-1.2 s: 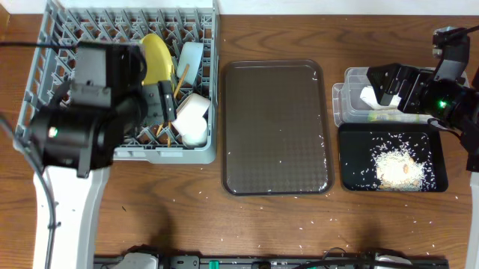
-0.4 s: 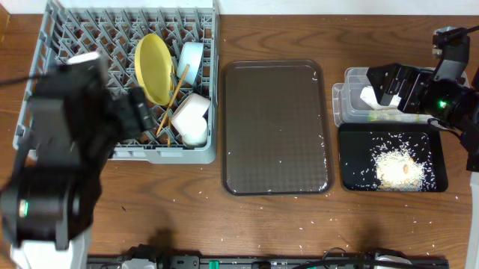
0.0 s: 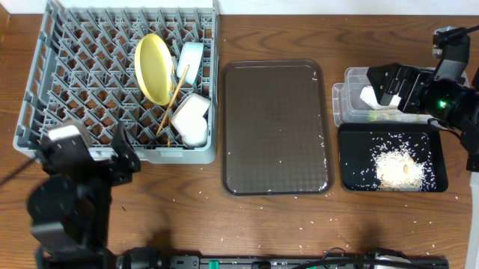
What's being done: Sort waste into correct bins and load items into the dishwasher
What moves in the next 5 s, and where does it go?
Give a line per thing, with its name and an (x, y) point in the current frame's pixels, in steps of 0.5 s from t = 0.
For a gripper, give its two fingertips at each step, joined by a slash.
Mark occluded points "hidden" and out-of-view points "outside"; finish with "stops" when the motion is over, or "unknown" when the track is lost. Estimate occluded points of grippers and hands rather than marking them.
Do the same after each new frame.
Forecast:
robot's left gripper: (73, 132)/(119, 123) (101, 147)/(142, 143) (110, 155)/(148, 150) (112, 159)/(149, 154) stops
robot's right gripper: (370, 71)/(409, 76) (370, 71)/(409, 76) (370, 71)/(409, 76) (370, 71)/(409, 76) (370, 71)/(409, 76) (370, 71)/(409, 76) (368, 83)/(408, 85) (337, 103)/(377, 81) (329, 156)/(367, 136) (328, 163)/(366, 146) (329, 165)/(368, 148)

